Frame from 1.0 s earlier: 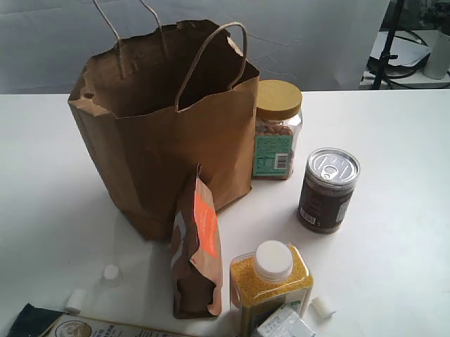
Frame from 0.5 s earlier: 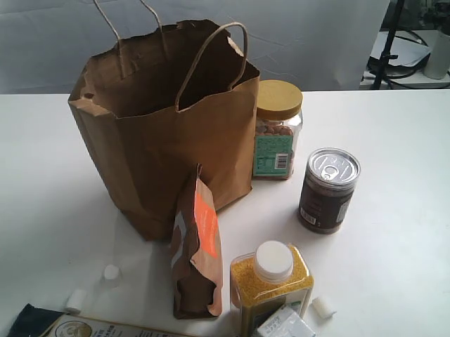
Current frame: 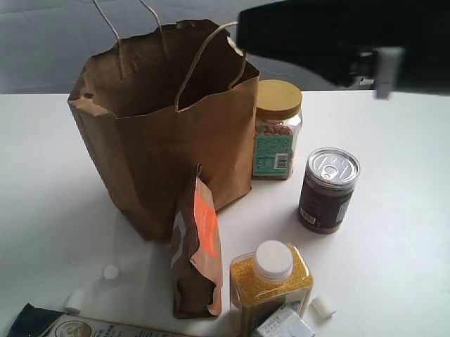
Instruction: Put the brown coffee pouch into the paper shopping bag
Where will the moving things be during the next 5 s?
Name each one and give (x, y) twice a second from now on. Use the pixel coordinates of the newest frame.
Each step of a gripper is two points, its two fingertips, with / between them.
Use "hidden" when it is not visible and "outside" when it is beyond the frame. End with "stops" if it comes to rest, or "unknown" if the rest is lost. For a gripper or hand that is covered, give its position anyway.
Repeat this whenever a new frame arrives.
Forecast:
brown coffee pouch with orange label: (196, 247) (196, 247) (196, 247) (196, 247) (195, 247) (192, 247) (189, 248) (182, 196) (172, 109) (169, 58) (171, 92)
robot's right gripper: (245, 22)/(245, 22) (184, 137)/(184, 137) (153, 154)/(153, 154) (155, 168)/(155, 168) (191, 209)/(197, 207) (167, 217)/(218, 211) (185, 238)/(195, 236) (142, 220)/(157, 219) outside (168, 15)/(180, 15) outside

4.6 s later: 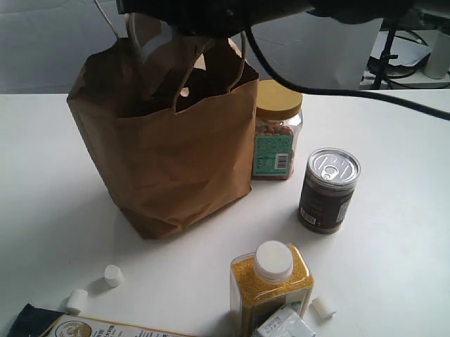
brown coffee pouch with orange label: (172, 63) (171, 99) (170, 135) (170, 142) stops
robot's right gripper: (170, 16)/(183, 16) outside outside outside outside outside outside outside outside outside outside

